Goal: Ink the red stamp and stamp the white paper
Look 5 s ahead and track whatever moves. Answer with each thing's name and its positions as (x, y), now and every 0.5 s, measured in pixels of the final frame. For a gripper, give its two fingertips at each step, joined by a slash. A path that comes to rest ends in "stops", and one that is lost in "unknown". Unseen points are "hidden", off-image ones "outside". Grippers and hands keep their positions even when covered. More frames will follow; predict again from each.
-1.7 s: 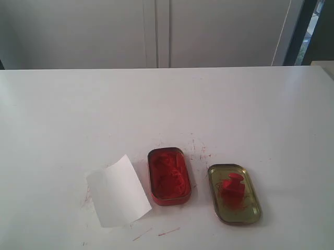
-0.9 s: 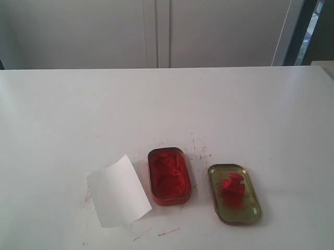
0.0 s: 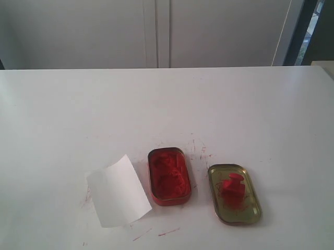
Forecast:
robot's right gripper: outside outside outside outside (330, 135)/(330, 135) (278, 147)/(278, 147) (246, 155)/(247, 155) (230, 164)/(230, 164) (227, 176)/(233, 166) (226, 185)/(232, 175) (227, 192)/(232, 181)

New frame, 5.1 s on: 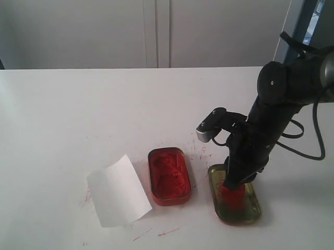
red stamp: (233, 186) (221, 172) (210, 158) (190, 155) (170, 167) (170, 176) (172, 180) (171, 180) (171, 181) (171, 181) (175, 180)
robot's right gripper: (227, 191)/(232, 181) (230, 188)/(232, 184) (224, 166)/(227, 162) (182, 150)/(185, 146) (167, 173)/(171, 169) (166, 178)/(170, 174) (166, 179)/(170, 176) (165, 184)/(169, 181) (166, 189)/(170, 186) (164, 187)/(169, 184) (168, 181)/(172, 178)

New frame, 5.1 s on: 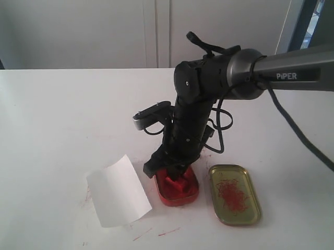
red stamp: (177, 180) (176, 172) (176, 171) (175, 171) (174, 167) (175, 166) (161, 162) (139, 166) (119, 177) (122, 186) (123, 190)
red ink pad tin: (175, 177) (175, 169) (175, 168) (174, 167) (173, 169) stops
robot's right gripper: (170, 180)/(175, 177) (170, 172)/(174, 168) (169, 171)/(174, 168) (168, 171)/(173, 168) (168, 167)/(172, 164) (168, 168)/(173, 164) (159, 161)/(163, 158) (126, 165)/(131, 161) (113, 178)/(117, 173) (116, 186)/(120, 181) (117, 193)/(121, 188)

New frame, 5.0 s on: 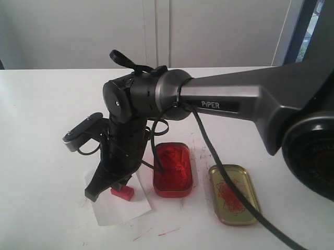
red stamp: (123, 190) (123, 190) (120, 190) (120, 190) (120, 190) (120, 190) (120, 190) (122, 189) (124, 188) (127, 187) (127, 182)
white paper: (117, 192) (117, 192) (114, 193) (114, 193) (114, 193) (114, 193) (114, 193) (116, 192) (118, 190) (122, 190) (125, 188)
robot's right gripper: (117, 193)/(121, 188) (118, 199)/(122, 194) (115, 201)/(119, 196) (117, 200)/(121, 195) (117, 200)/(121, 195) (117, 200)/(121, 195) (116, 198)/(120, 194) (115, 193)/(119, 188) (120, 189)/(124, 184) (122, 188)/(126, 183) (124, 185)/(127, 180)

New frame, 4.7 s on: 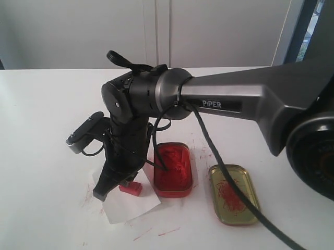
red stamp: (130, 185) (125, 180) (120, 176) (115, 171) (141, 126) (161, 97) (162, 98) (169, 100) (171, 107) (172, 120) (175, 128)
robot's right gripper: (124, 187)/(127, 182) (124, 185)/(127, 180) (122, 175)/(126, 170) (108, 172)/(113, 168) (132, 116)/(136, 116) (161, 90)/(165, 92) (159, 94)/(162, 97) (165, 95)/(167, 98) (168, 97)/(170, 100) (167, 114)/(170, 118) (167, 119)/(173, 127)

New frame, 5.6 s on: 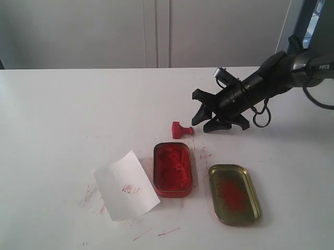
robot's right gripper: (187, 126)/(198, 133) (197, 131)/(203, 134) (212, 136)/(212, 136) (237, 139)/(237, 139) (258, 134)/(258, 134) (270, 145)/(270, 145) (279, 149)/(279, 149) (321, 140)/(321, 140) outside outside outside

